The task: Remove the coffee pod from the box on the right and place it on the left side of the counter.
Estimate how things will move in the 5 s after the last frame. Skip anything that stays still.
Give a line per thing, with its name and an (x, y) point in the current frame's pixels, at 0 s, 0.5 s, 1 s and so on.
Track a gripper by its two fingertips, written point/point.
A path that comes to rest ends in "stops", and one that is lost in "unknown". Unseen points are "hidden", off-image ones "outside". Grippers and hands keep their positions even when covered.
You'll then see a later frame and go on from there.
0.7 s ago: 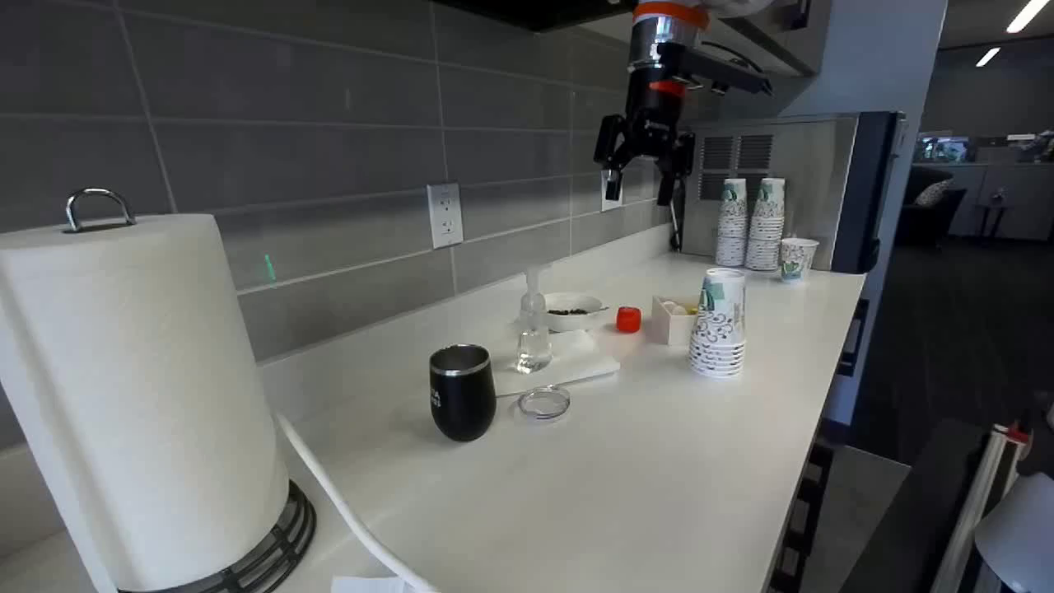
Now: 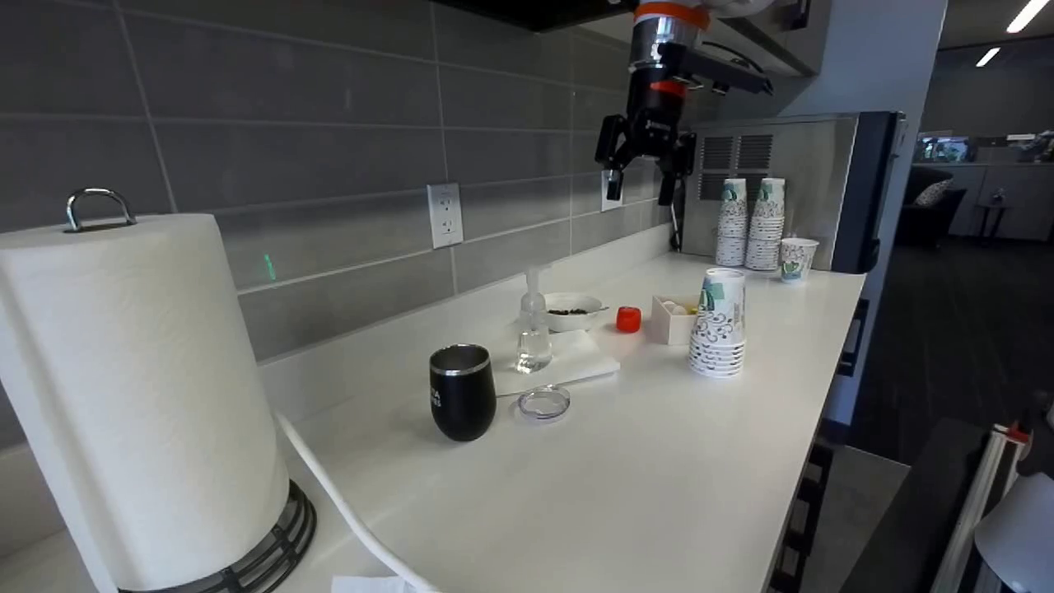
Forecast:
gripper: (663, 206)/(617, 202) (709, 195)/(665, 197) (760, 197)/(717, 202) (747, 245)/(707, 248) (720, 285)/(683, 286) (706, 293)/(669, 295) (707, 301)/(671, 303) (706, 309)/(670, 312) (700, 311)/(671, 313) (691, 312)/(675, 313) (689, 308)/(673, 309)

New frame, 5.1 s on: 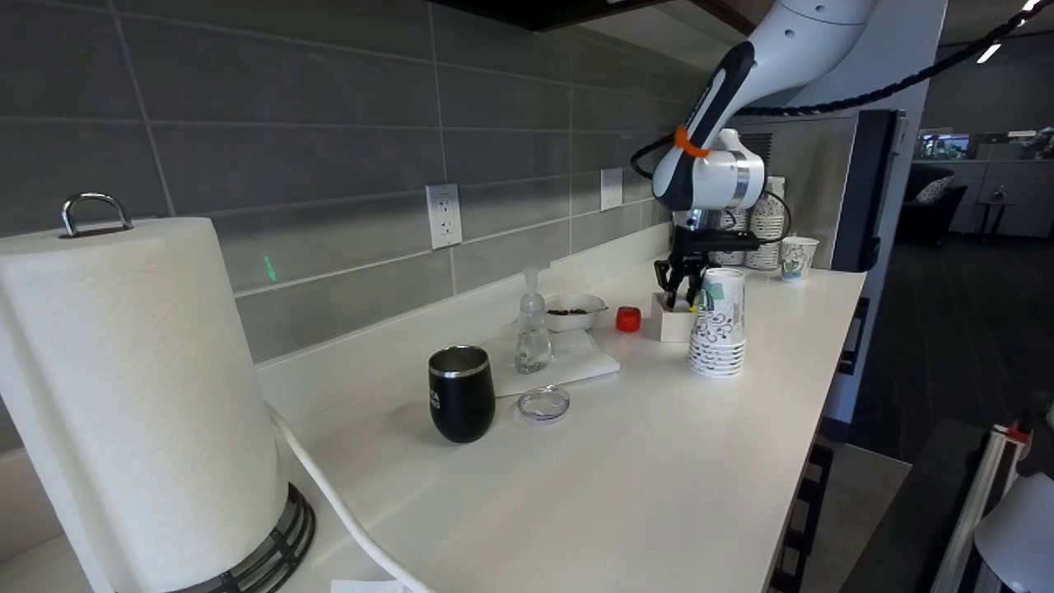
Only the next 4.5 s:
white coffee pod: (680, 308) (683, 291) (674, 278) (661, 273) (641, 294) (633, 314) (625, 334) (613, 369) (589, 417) (568, 433)
gripper: (688, 305)/(672, 306) (692, 288)/(675, 290) (687, 263)/(670, 265) (670, 271)/(654, 273) (648, 289)/(631, 291) (649, 290)/(632, 295) (648, 307)/(632, 313) (627, 364)/(612, 371) (608, 417)/(595, 427) (574, 425)/(560, 436)

